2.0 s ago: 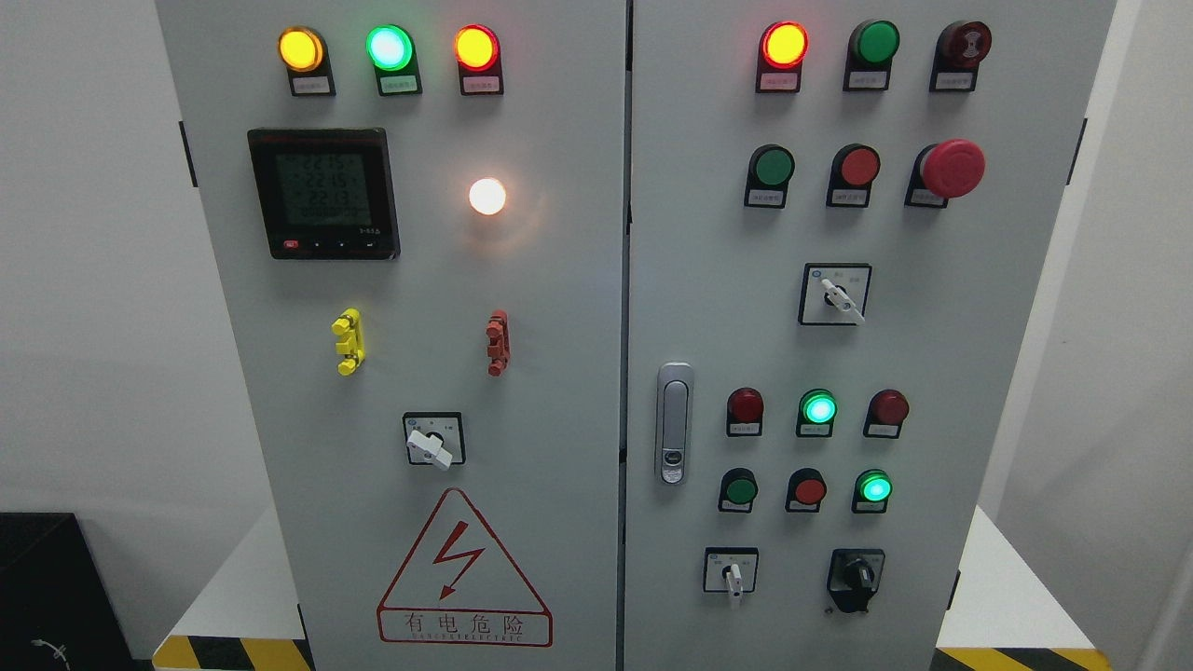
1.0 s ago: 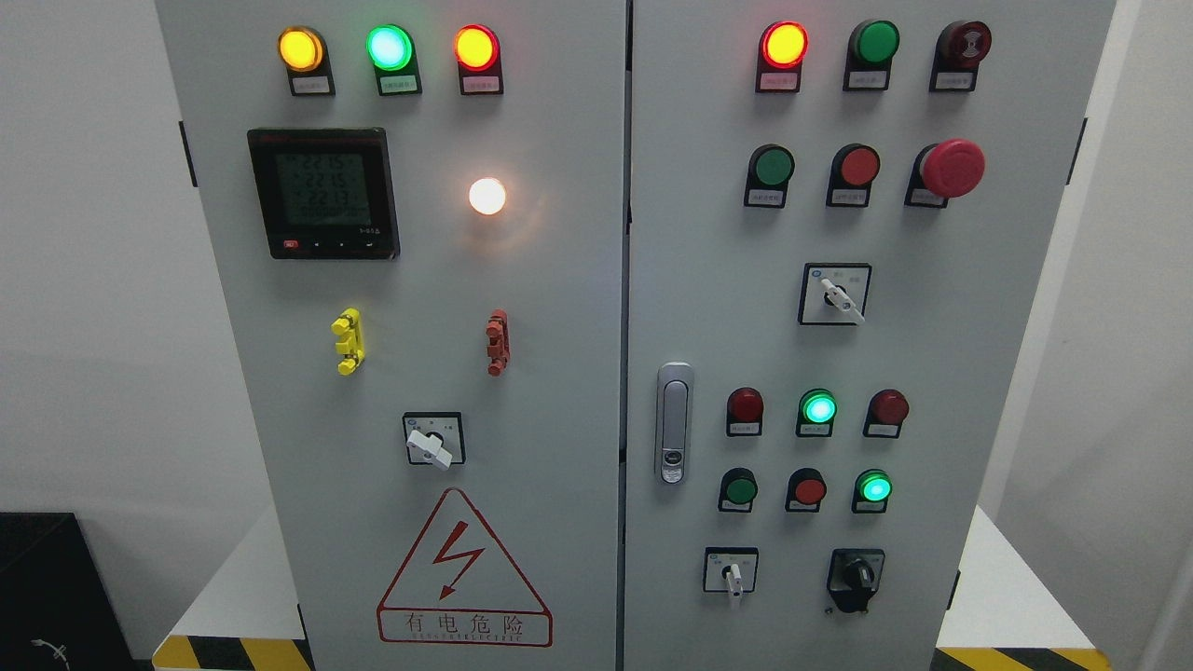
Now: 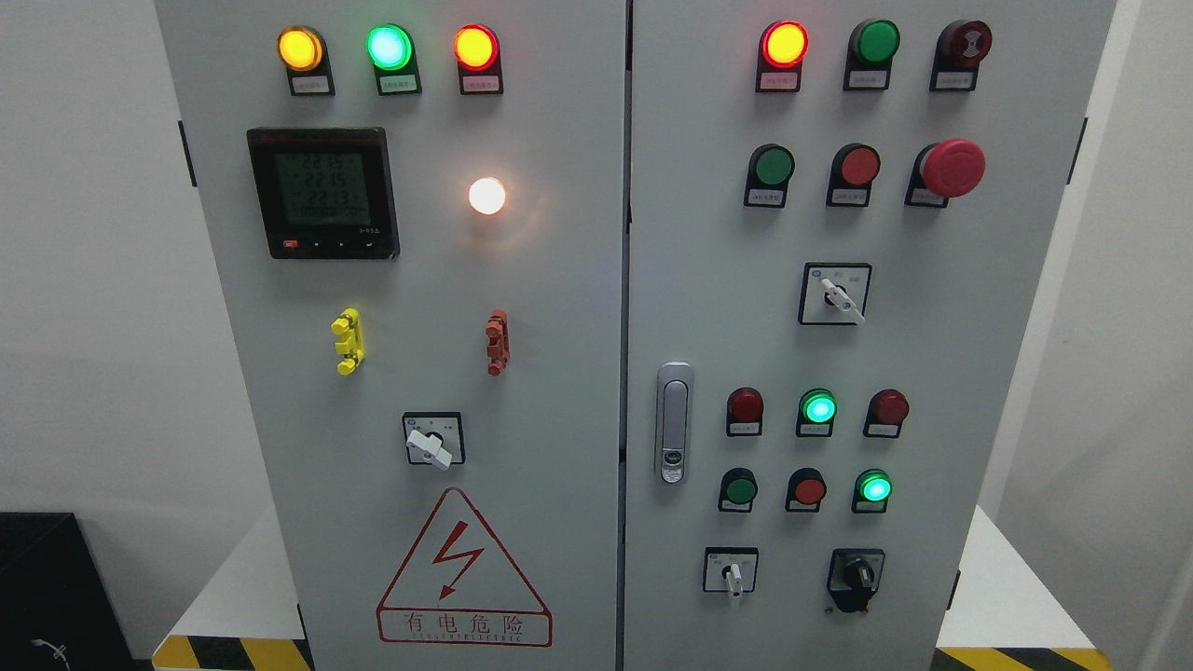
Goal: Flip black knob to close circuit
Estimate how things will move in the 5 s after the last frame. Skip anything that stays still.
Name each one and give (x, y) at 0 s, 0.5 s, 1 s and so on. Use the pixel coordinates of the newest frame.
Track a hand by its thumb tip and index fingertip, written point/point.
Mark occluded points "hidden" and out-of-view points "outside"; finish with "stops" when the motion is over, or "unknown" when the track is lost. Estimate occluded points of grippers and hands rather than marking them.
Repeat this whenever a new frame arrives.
grey robot hand: outside outside outside outside outside outside outside outside (843, 654)/(910, 664) (832, 613)/(901, 655) (833, 601)/(899, 636)

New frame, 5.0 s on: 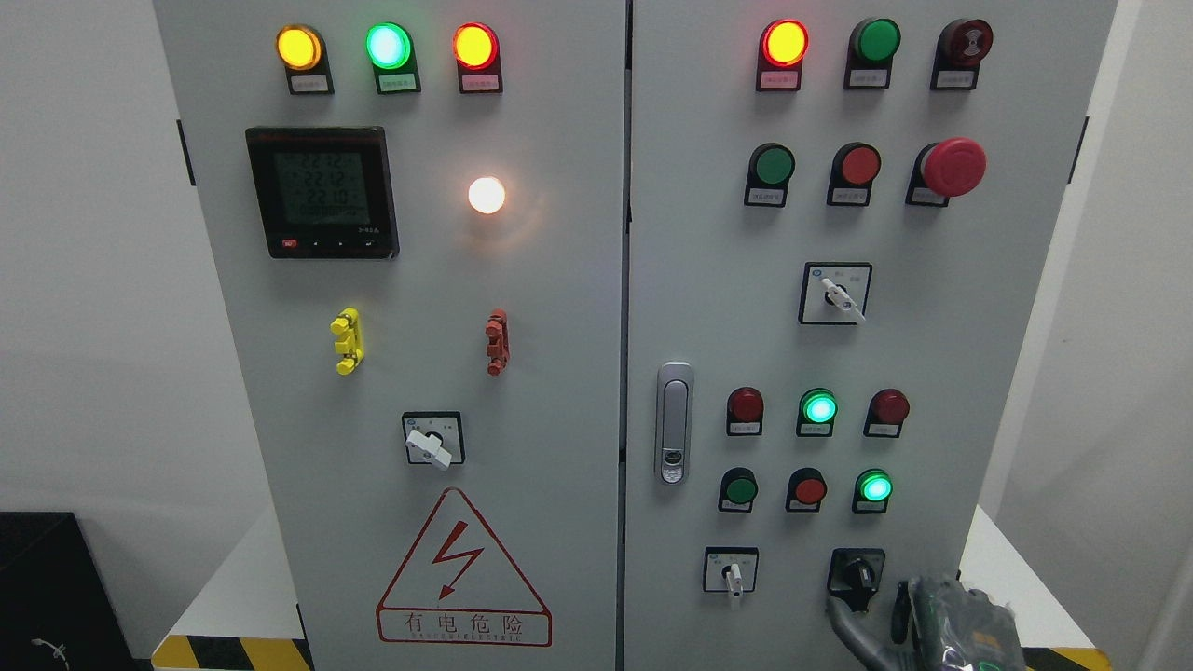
grey robot hand: (833, 600)/(898, 636) (837, 596)/(906, 632) (839, 595)/(913, 630) (843, 595)/(921, 632) (849, 597)/(930, 632) (855, 599)/(937, 631) (861, 600)/(942, 629) (867, 602)/(948, 627) (861, 603)/(939, 631) (851, 604)/(925, 632) (838, 609)/(911, 638)

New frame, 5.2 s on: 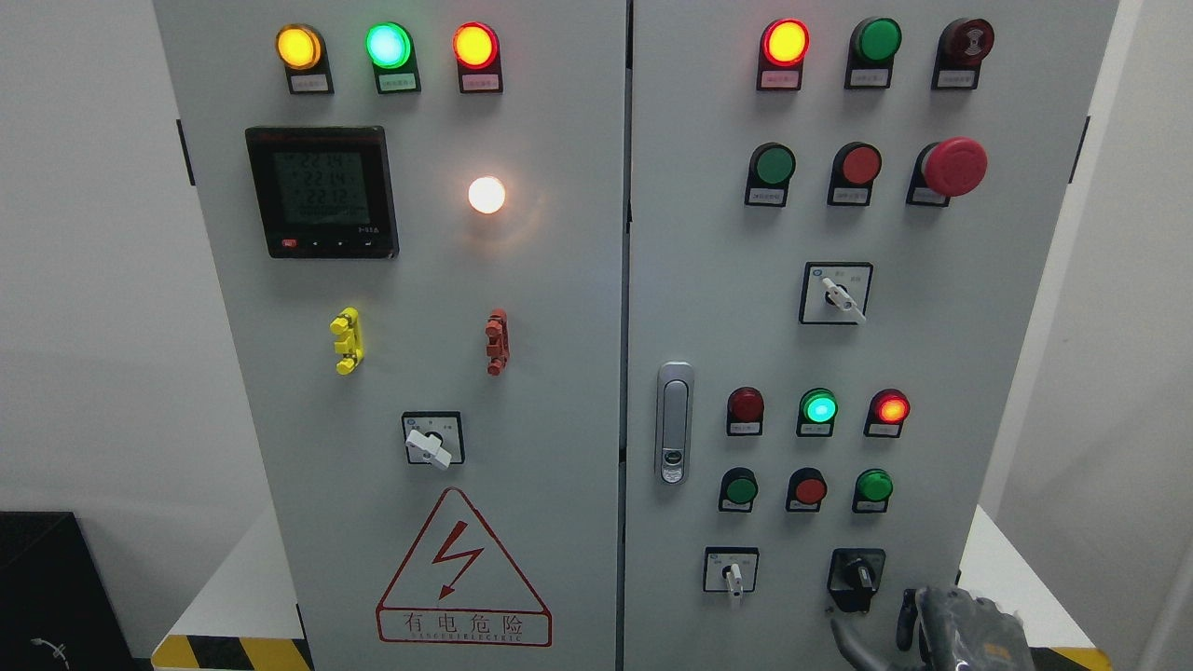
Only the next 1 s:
grey robot hand: (831, 613)/(904, 643) (839, 654)/(891, 665) (856, 658)/(898, 667)

